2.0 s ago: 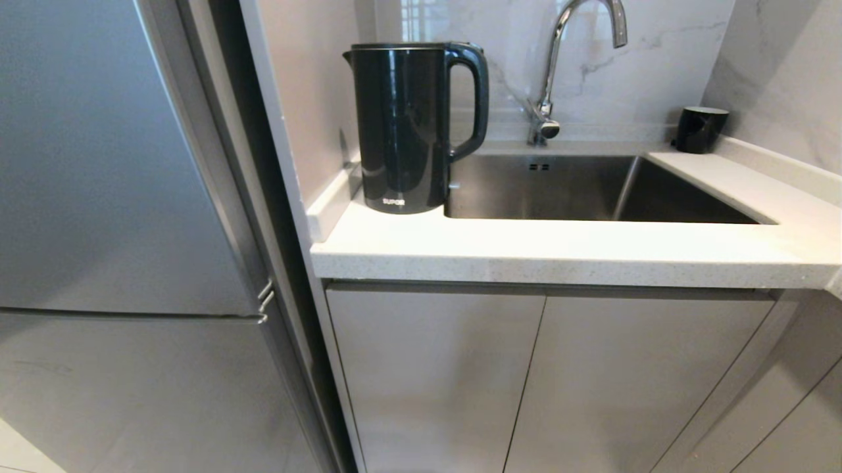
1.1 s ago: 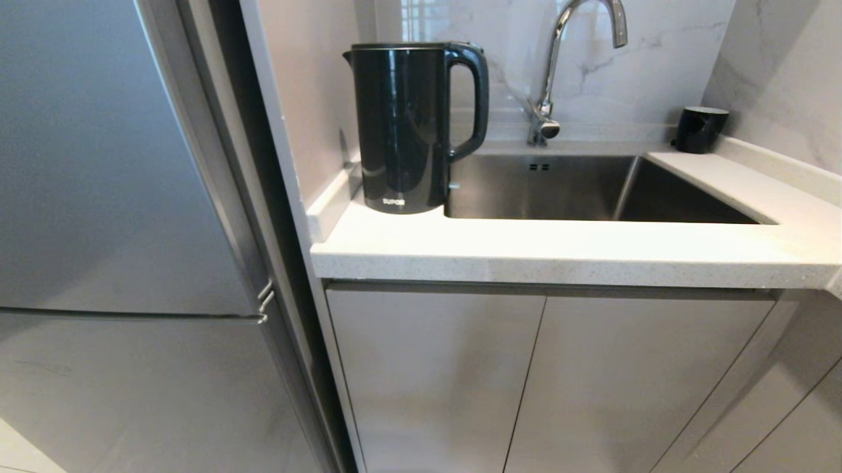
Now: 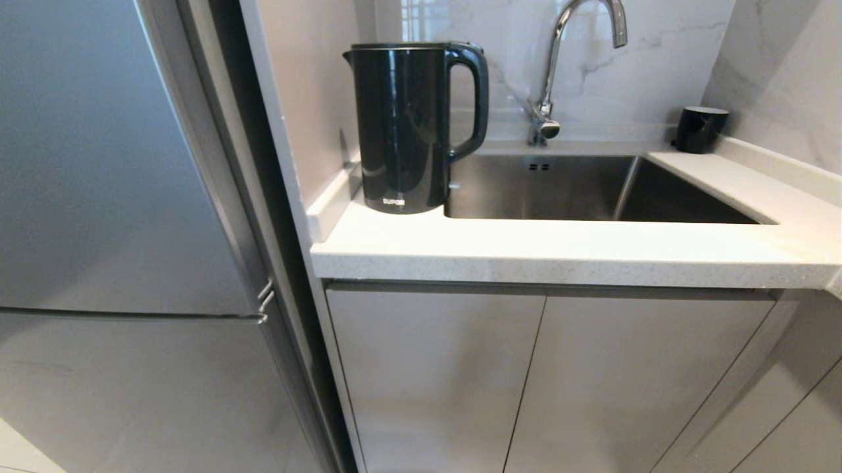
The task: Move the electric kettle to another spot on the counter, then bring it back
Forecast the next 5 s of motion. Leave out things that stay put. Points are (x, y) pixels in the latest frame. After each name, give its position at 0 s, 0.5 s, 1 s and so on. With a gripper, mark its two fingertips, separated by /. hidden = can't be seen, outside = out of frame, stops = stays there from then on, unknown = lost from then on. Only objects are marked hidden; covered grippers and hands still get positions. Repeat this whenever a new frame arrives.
black electric kettle: (412, 125) (412, 125) (412, 125) (412, 125) (412, 132) (412, 176) (413, 215) (414, 238) (414, 262) (415, 283) (415, 291)

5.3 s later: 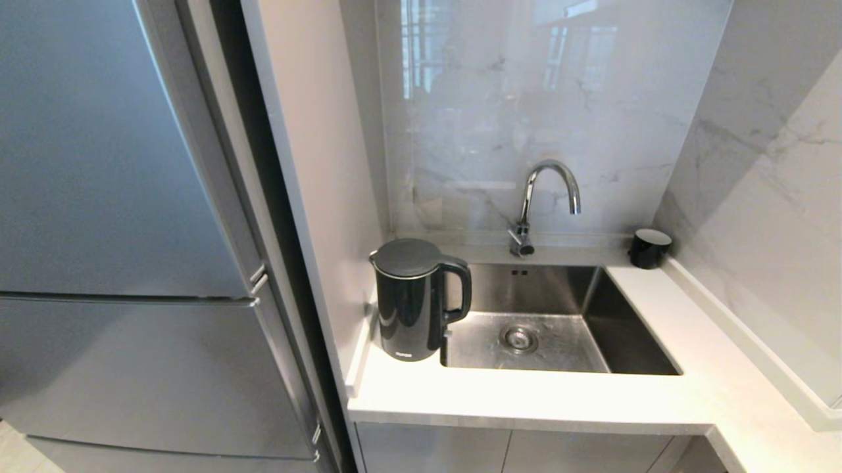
black electric kettle: (416, 297) (416, 298) (345, 309) (231, 338) (188, 352) (184, 358) (176, 369) (169, 379) stops
robot's left gripper: outside outside outside outside outside outside outside outside (35, 366)/(38, 366) (138, 302)/(140, 302) (220, 313)/(223, 313)

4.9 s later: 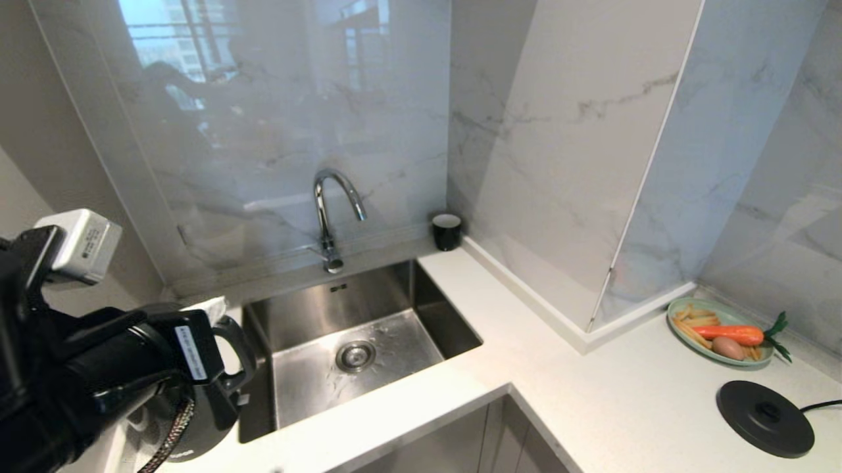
robot's left gripper: (219, 299)/(222, 299) (227, 370)/(230, 369) (251, 392)/(254, 391) (245, 390)/(247, 389) (211, 387)/(261, 372) (217, 374)/(279, 353) (213, 373)/(280, 350) (224, 360)/(290, 339) (219, 358)/(285, 335) (223, 352)/(287, 331) (225, 342)/(287, 322)

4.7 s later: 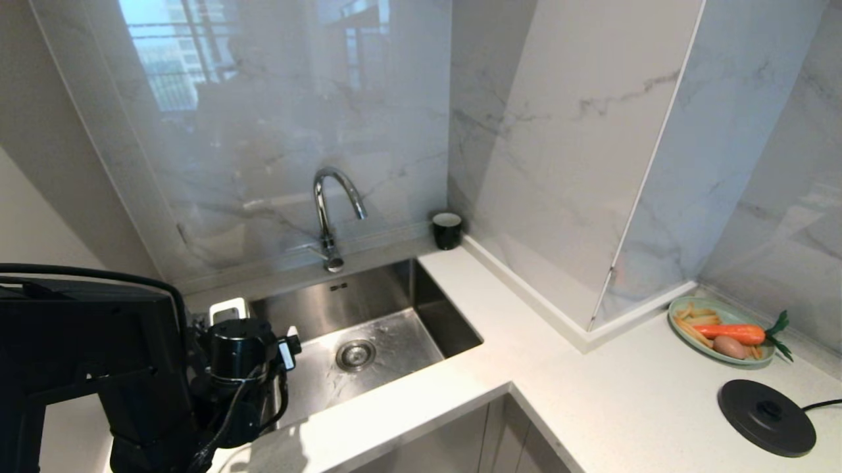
black electric kettle: (168, 380) (168, 380) (168, 380) (168, 380) (169, 379) (172, 375) (184, 361) (189, 345) (199, 343) stops
robot's left gripper: (227, 350)/(290, 329) (222, 340)/(283, 319) (222, 335)/(283, 314) (227, 332)/(274, 316) (241, 326)/(254, 321) (237, 318)/(252, 314) (246, 299)/(262, 295) (261, 279)/(279, 276) (272, 278)/(291, 275) stops

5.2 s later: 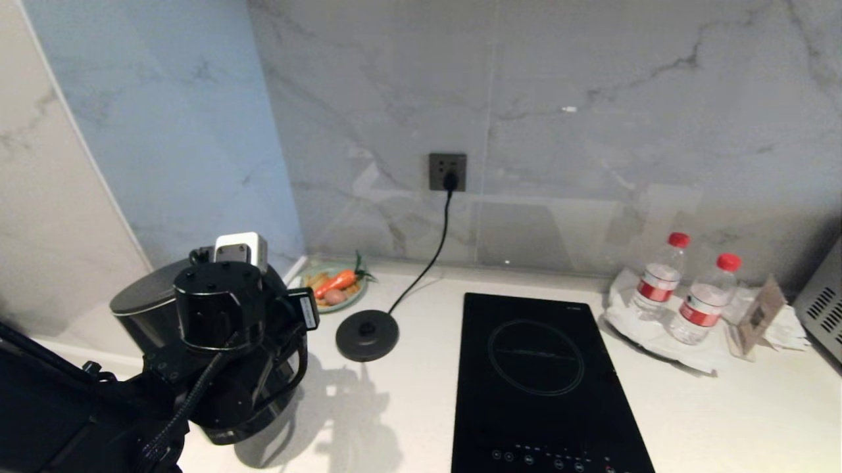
black electric kettle: (205, 346) (216, 347) (268, 321) (318, 300) (333, 288) (332, 290) (331, 292) (327, 295) stops
robot's left gripper: (277, 280)/(295, 278) (282, 280)/(301, 278) (332, 261)/(350, 259) (377, 246)/(393, 245) (383, 233)/(398, 232) (388, 243)/(401, 243) (379, 245)/(392, 244) (369, 252)/(381, 251) (368, 263)/(380, 262) (362, 269)/(396, 268) (356, 276)/(400, 275)

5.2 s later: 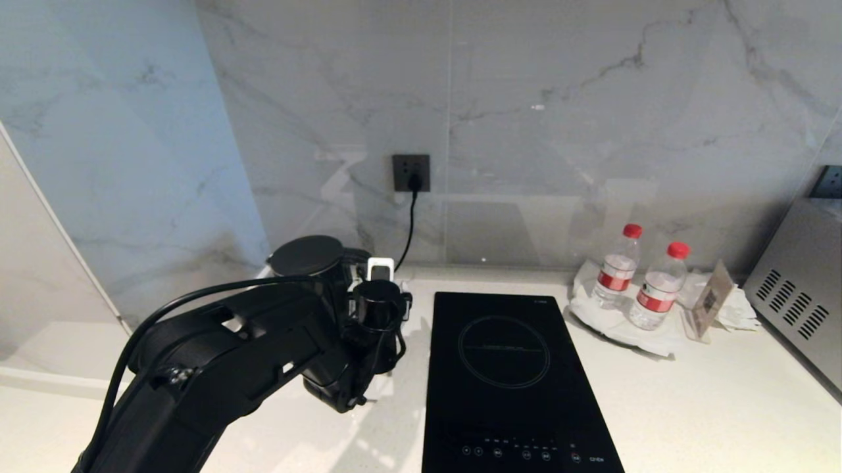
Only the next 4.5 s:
black electric kettle: (322, 297) (322, 297) (322, 297) (322, 297) (322, 297) (318, 293) (312, 286) stops
robot's left gripper: (353, 281)/(398, 280) (353, 296)/(402, 297) (372, 316)/(425, 318) (382, 332)/(433, 338) (387, 334)/(437, 345) (393, 339)/(445, 352) (399, 332)/(452, 344) (399, 320)/(451, 331) (380, 312)/(430, 316) (372, 310)/(422, 312)

